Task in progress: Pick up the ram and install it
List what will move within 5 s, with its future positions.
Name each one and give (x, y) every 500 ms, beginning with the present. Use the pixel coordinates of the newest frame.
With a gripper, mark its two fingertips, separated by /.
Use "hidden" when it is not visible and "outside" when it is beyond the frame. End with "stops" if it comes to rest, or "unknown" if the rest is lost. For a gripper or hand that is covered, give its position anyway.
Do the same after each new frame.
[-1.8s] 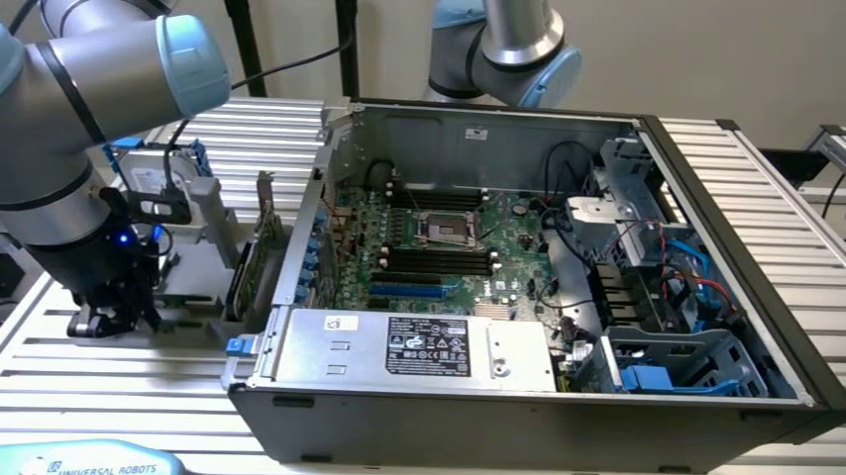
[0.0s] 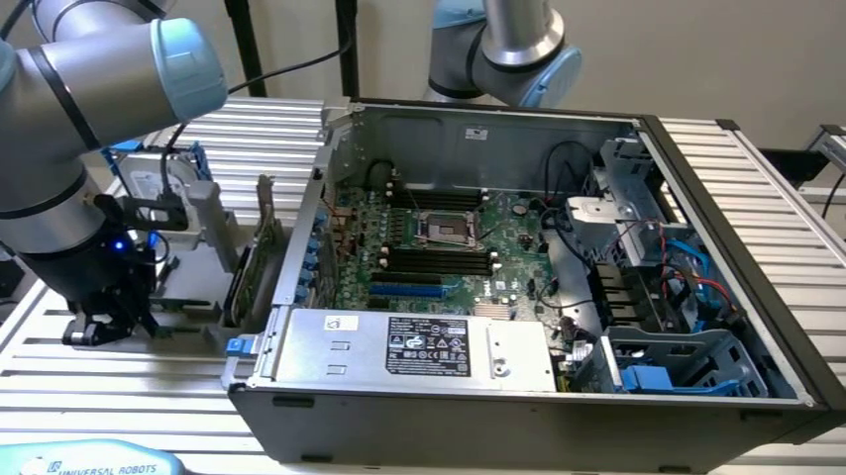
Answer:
green RAM stick: (140, 329) (140, 329) (140, 329) (139, 328) (136, 326) (130, 320) (124, 314) (119, 306) (115, 297) (114, 283) (116, 269)
gripper: (145, 331)/(144, 334) (143, 336)/(142, 338) (143, 336)/(141, 339) (143, 334)/(141, 337) (141, 330)/(139, 333) (137, 323)/(136, 326) (133, 316)/(132, 319) (128, 308)/(127, 311) (124, 296)/(122, 299) (121, 283)/(120, 286) (121, 268)/(119, 271)

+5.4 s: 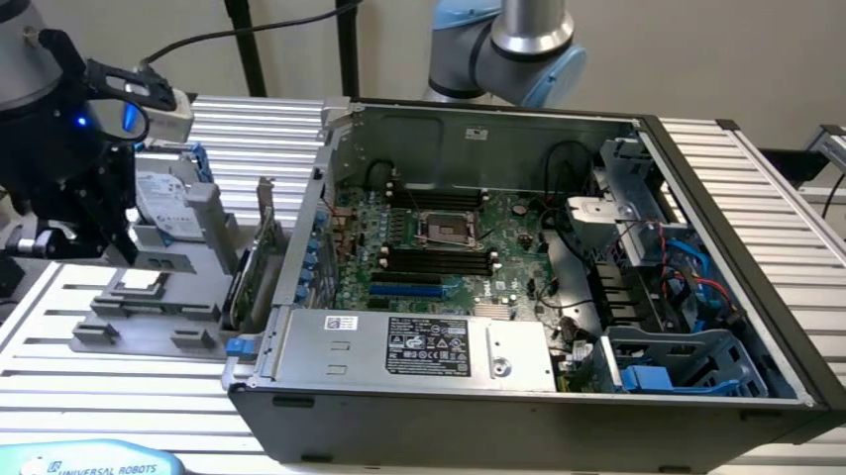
green RAM stick: (119, 257) (131, 244) (144, 226) (158, 207) (178, 189) (202, 174) (230, 165) (258, 161) (288, 160) (315, 158) (331, 152)
gripper: (125, 256)/(123, 258) (136, 239)/(135, 242) (153, 221)/(151, 224) (171, 201)/(170, 204) (192, 182)/(190, 185) (216, 167)/(215, 170) (243, 157)/(242, 160) (272, 153)/(271, 156) (302, 154)/(301, 157) (329, 153)/(328, 156) (347, 148)/(346, 150)

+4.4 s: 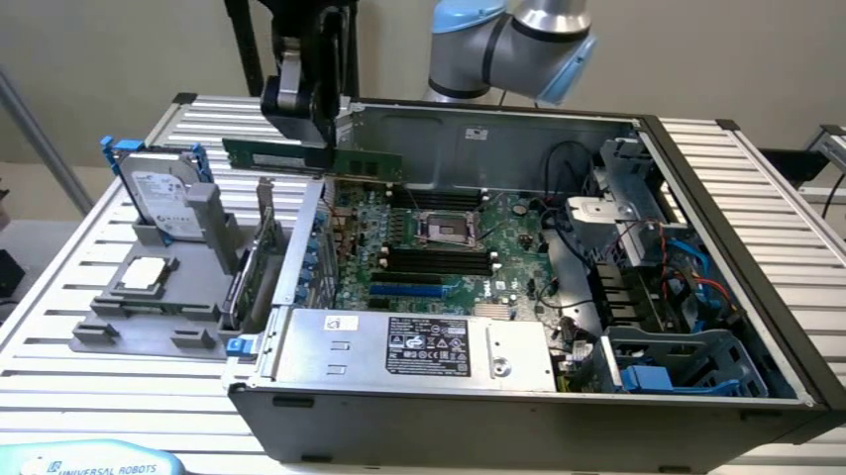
green RAM stick: (312, 160) (328, 154) (343, 148) (361, 143) (379, 139) (395, 137) (410, 138) (425, 138) (440, 139) (444, 140) (448, 141)
gripper: (325, 153)/(324, 156) (344, 149)/(343, 152) (356, 141)/(355, 143) (366, 132)/(365, 135) (385, 132)/(384, 134) (404, 134)/(404, 136) (423, 136)/(423, 138) (437, 137)/(438, 139) (444, 136)/(444, 138) (450, 134)/(450, 136) (456, 137)/(456, 139)

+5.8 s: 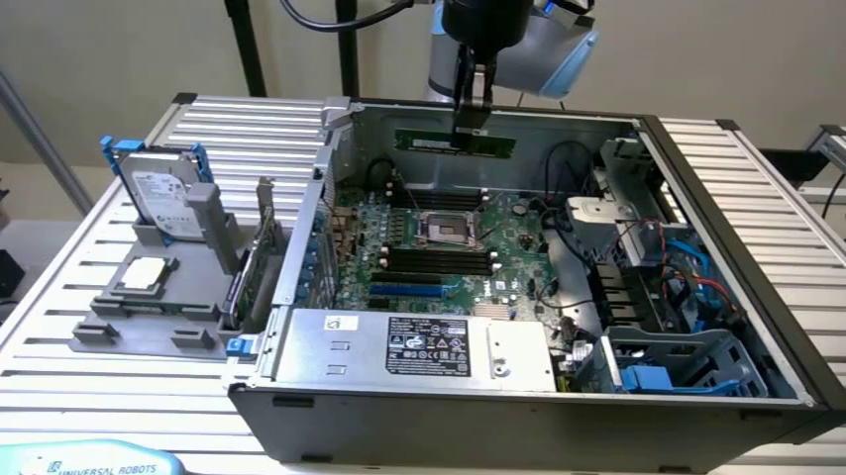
green RAM stick: (455, 144) (455, 147) (455, 149) (455, 152) (454, 157) (453, 162) (452, 168) (452, 174) (452, 180) (451, 187) (451, 194)
gripper: (458, 141)/(459, 143) (458, 141)/(459, 143) (458, 142)/(459, 144) (458, 148)/(458, 150) (457, 154)/(457, 156) (457, 160)/(457, 162) (456, 166)/(456, 168) (456, 172)/(456, 174) (456, 178)/(456, 180) (456, 185)/(456, 187) (456, 192)/(456, 194)

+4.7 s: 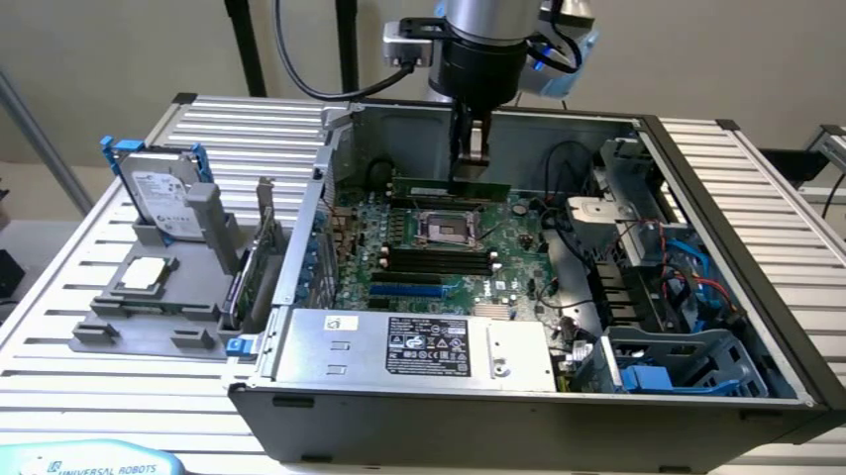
green RAM stick: (451, 190) (450, 197) (450, 204) (450, 211) (449, 218) (447, 224) (446, 230) (444, 235) (442, 241) (441, 246) (440, 251)
gripper: (456, 188)/(456, 190) (456, 195)/(456, 197) (455, 203)/(456, 205) (455, 210)/(455, 212) (454, 216)/(454, 218) (453, 222)/(454, 224) (452, 227)/(452, 229) (450, 233)/(450, 235) (446, 238)/(447, 240) (445, 243)/(445, 245) (444, 248)/(444, 250)

